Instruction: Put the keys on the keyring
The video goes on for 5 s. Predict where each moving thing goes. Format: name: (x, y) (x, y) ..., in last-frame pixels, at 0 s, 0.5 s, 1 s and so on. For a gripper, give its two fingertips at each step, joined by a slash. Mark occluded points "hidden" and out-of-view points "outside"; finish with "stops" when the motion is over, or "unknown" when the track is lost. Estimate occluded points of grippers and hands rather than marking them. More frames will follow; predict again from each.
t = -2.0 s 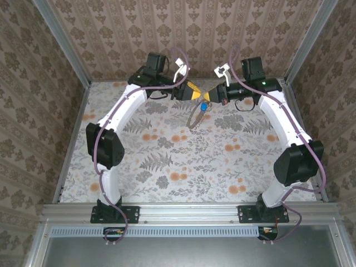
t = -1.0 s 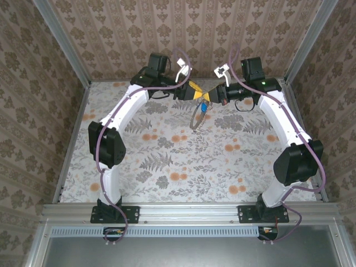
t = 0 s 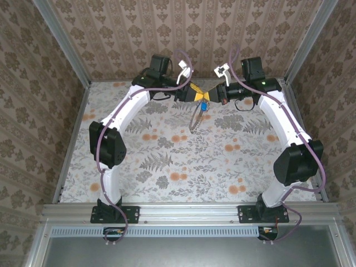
metal keyring plate with small rings: (199, 114) (199, 114) (201, 112) (202, 109) (205, 108) (207, 107) (205, 106) (205, 104) (206, 103) (203, 100) (197, 100)
key with blue tag: (204, 105) (204, 105) (206, 103) (208, 100) (209, 99) (208, 99) (207, 99) (205, 98) (205, 97) (201, 96) (198, 96)
robot's left gripper: (203, 96)/(203, 97) (203, 97)/(203, 98) (203, 98)/(203, 98) (207, 98)/(207, 98) (207, 89)/(207, 89) (208, 89)/(208, 89) (207, 88)/(207, 88) (208, 85)/(208, 85) (206, 85)/(206, 85) (204, 85)/(204, 85) (204, 83)/(204, 83)
robot's right gripper: (204, 96)/(204, 96) (204, 96)/(204, 96) (204, 96)/(204, 96) (217, 92)/(220, 90) (214, 101)/(217, 99) (207, 101)/(210, 99) (206, 101)/(206, 101) (202, 97)/(202, 97) (204, 96)/(205, 96) (202, 95)/(202, 95) (197, 95)/(197, 95)

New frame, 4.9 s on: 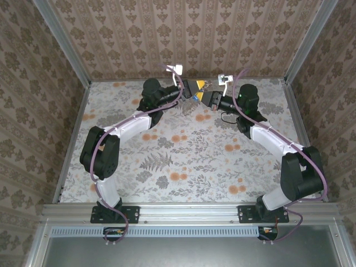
metal keyring plate with small rings: (196, 99) (202, 103) (196, 123) (205, 116) (207, 113) (208, 110) (207, 110) (206, 110) (206, 110) (206, 108) (207, 106)
key with blue tag: (197, 96) (200, 98) (202, 112) (209, 108) (210, 103) (212, 98) (211, 98) (211, 98) (211, 100) (212, 104) (212, 105)
robot's left gripper: (204, 83)/(204, 83) (204, 85)/(204, 85) (203, 84)/(203, 84) (197, 84)/(197, 85) (195, 102)/(197, 105) (192, 100)/(196, 105) (196, 98)/(199, 105) (202, 104)/(205, 111) (207, 107)/(207, 108) (206, 104)/(206, 104) (205, 101)/(205, 101)
robot's right gripper: (197, 94)/(197, 94) (198, 99)/(199, 99) (202, 111)/(203, 111) (208, 108)/(208, 108) (212, 101)/(212, 101) (211, 98)/(211, 98) (211, 98)/(211, 98) (211, 98)/(211, 98) (210, 98)/(211, 98) (211, 104)/(211, 104) (210, 106)/(210, 106)

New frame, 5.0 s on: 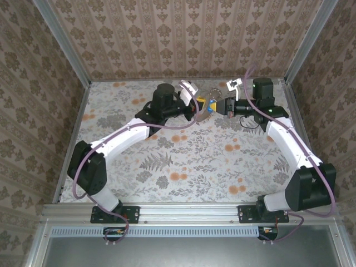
key with blue tag: (212, 105) (212, 105) (212, 105) (214, 106) (216, 106) (218, 103) (220, 100) (220, 98) (217, 97) (209, 98) (201, 99)
robot's left gripper: (205, 101)/(205, 101) (204, 99)/(204, 99) (208, 102)/(208, 102) (207, 101)/(207, 101) (207, 101)/(207, 101) (207, 101)/(207, 101) (207, 101)/(207, 102) (208, 102)/(208, 102) (206, 100)/(208, 102) (188, 94)/(195, 101) (166, 88)/(175, 93)
robot's right gripper: (211, 106)/(211, 106) (212, 105)/(212, 105) (212, 106)/(212, 106) (214, 107)/(214, 107) (216, 107)/(216, 107) (216, 103)/(217, 103) (221, 101)/(221, 101) (219, 98)/(219, 98) (218, 95)/(218, 95) (215, 97)/(215, 97) (202, 96)/(202, 96)

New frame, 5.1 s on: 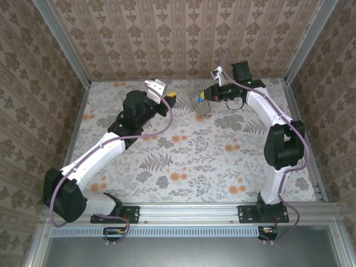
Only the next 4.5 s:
metal keyring plate with small rings: (202, 106) (212, 109) (222, 112) (201, 122) (196, 124) stops
key with blue tag: (200, 99) (208, 101) (216, 103) (192, 127) (184, 135) (176, 132) stops
robot's left gripper: (165, 88)/(174, 93) (164, 89)/(173, 94) (165, 90)/(174, 95) (166, 92)/(175, 96) (168, 93)/(177, 97) (169, 94)/(179, 98) (152, 91)/(173, 98) (102, 114)/(125, 112) (104, 132)/(124, 131) (108, 129)/(127, 129)
robot's right gripper: (201, 96)/(201, 96) (210, 95)/(210, 95) (216, 102)/(216, 102) (193, 124)/(193, 125) (182, 133)/(183, 133) (171, 133)/(178, 136) (195, 116)/(206, 120) (240, 114)/(258, 120) (245, 121)/(264, 124) (238, 124)/(257, 124)

